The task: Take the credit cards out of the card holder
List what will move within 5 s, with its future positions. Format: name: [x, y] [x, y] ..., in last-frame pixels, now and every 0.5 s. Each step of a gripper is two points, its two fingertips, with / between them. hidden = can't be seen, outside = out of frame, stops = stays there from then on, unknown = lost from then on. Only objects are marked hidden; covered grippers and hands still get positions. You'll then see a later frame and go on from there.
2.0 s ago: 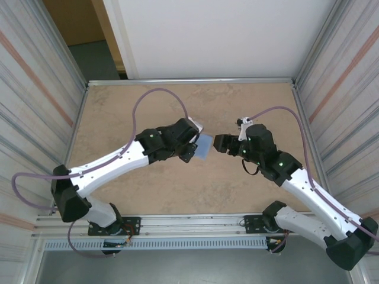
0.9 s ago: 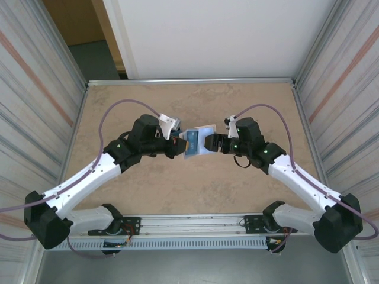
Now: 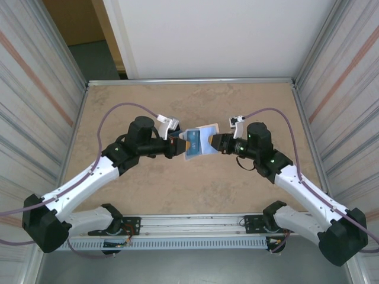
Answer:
beige card holder with clear sleeves: [201, 142] [205, 146] [199, 157] [195, 166] [197, 169] [198, 172] stops
first blue credit card: [193, 143] [197, 147] [192, 160] [188, 170] [189, 171] [191, 173] stops
robot's left gripper: [188, 144]/[189, 145] [178, 140]/[190, 144] [165, 142]/[183, 146] [161, 142]/[180, 146] [162, 147]/[182, 152] [165, 149]/[185, 155] [167, 163]/[184, 168] [168, 172]/[181, 172] [178, 169]/[189, 169] [180, 167]/[191, 167] [180, 169]/[190, 171]
robot's right gripper: [209, 137]/[212, 137] [214, 141]/[215, 141] [209, 151]/[210, 152] [198, 161]/[199, 161] [203, 165]/[205, 166] [209, 166]/[216, 169] [228, 160]/[235, 163] [224, 156]/[233, 159] [212, 158]/[221, 160] [207, 162]/[213, 163] [201, 170]/[203, 171]

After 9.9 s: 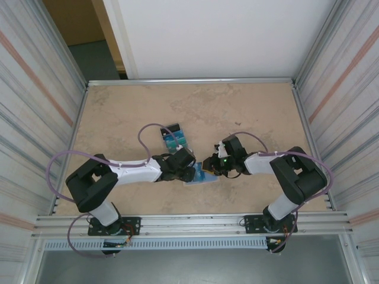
first blue credit card: [199, 172] [199, 172] [199, 171] [204, 169] [209, 164] [205, 155] [196, 153] [192, 156] [190, 156] [188, 152] [185, 144]
robot's left gripper: [181, 170]/[191, 173] [182, 170]/[191, 173] [183, 170]/[191, 172] [183, 170]/[191, 172] [181, 169]/[190, 172] [176, 154]/[191, 159] [170, 141]/[182, 153] [182, 148]/[187, 160] [190, 157]/[190, 157] [182, 151]/[183, 151] [176, 144]/[176, 144]
robot's right gripper: [201, 168]/[204, 169] [200, 167]/[202, 168] [200, 167]/[200, 168] [204, 166]/[204, 166] [212, 163]/[212, 163] [210, 153]/[211, 153] [200, 147]/[200, 147] [193, 153]/[193, 153] [193, 155]/[194, 153] [195, 153]/[205, 140] [199, 141]/[212, 132]

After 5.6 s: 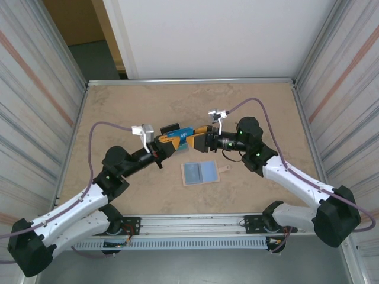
first blue credit card: [181, 135] [183, 140] [186, 145] [189, 150] [189, 151] [175, 133] [176, 130] [175, 132] stops
robot's left gripper: [178, 138]/[179, 138] [176, 135]/[183, 144] [170, 129]/[182, 145] [185, 141]/[189, 149] [186, 147]/[187, 147] [175, 133]/[176, 133] [175, 131]/[175, 132] [176, 135]/[176, 135] [176, 133]/[176, 133] [175, 133]/[176, 136] [174, 125]/[178, 132]
robot's right gripper: [187, 138]/[190, 133] [187, 138]/[187, 138] [192, 146]/[193, 145] [194, 151]/[195, 151] [194, 152]/[197, 147] [202, 141]/[216, 130] [209, 134]/[227, 127] [214, 130]/[234, 125] [214, 131]/[234, 126] [214, 130]/[234, 126] [213, 134]/[233, 131]

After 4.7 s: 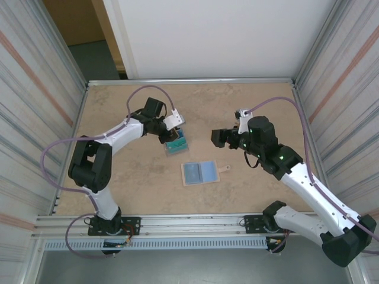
robot's left gripper: [176, 132]/[177, 136] [167, 122]/[176, 134] [141, 132]/[160, 138] [131, 144]/[150, 143] [130, 149]/[148, 147] [132, 151]/[149, 149] [136, 152]/[154, 151] [152, 151]/[173, 157] [163, 156]/[183, 164] [167, 161]/[186, 168] [167, 164]/[186, 170]
robot's right gripper: [214, 130]/[234, 127] [212, 138]/[231, 137] [199, 159]/[213, 156] [185, 170]/[195, 167] [186, 174]/[196, 171] [190, 173]/[196, 171] [197, 169]/[200, 168] [208, 165]/[213, 164] [216, 163]/[221, 163] [203, 164]/[206, 164] [200, 166]/[202, 167]

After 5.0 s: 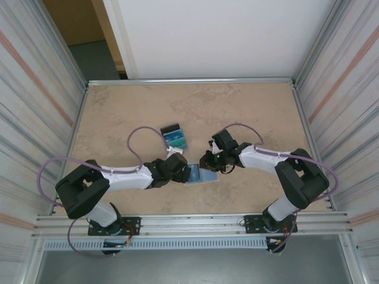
second blue credit card: [192, 173] [193, 173] [193, 173] [194, 173] [195, 173] [198, 172] [200, 172] [201, 172] [203, 171] [202, 171] [207, 169]
robot's left gripper: [167, 164]/[186, 170] [167, 164]/[187, 171] [167, 165]/[187, 171] [167, 164]/[186, 171] [167, 164]/[186, 171] [166, 164]/[186, 170] [167, 162]/[186, 170] [175, 160]/[193, 170] stops
robot's right gripper: [200, 166]/[202, 167] [200, 169]/[202, 170] [198, 170]/[200, 171] [198, 169]/[199, 170] [199, 169]/[199, 169] [203, 169]/[203, 169] [206, 169]/[206, 169] [207, 168]/[207, 168] [207, 167]/[208, 167] [203, 165]/[205, 166] [206, 167]/[206, 167]

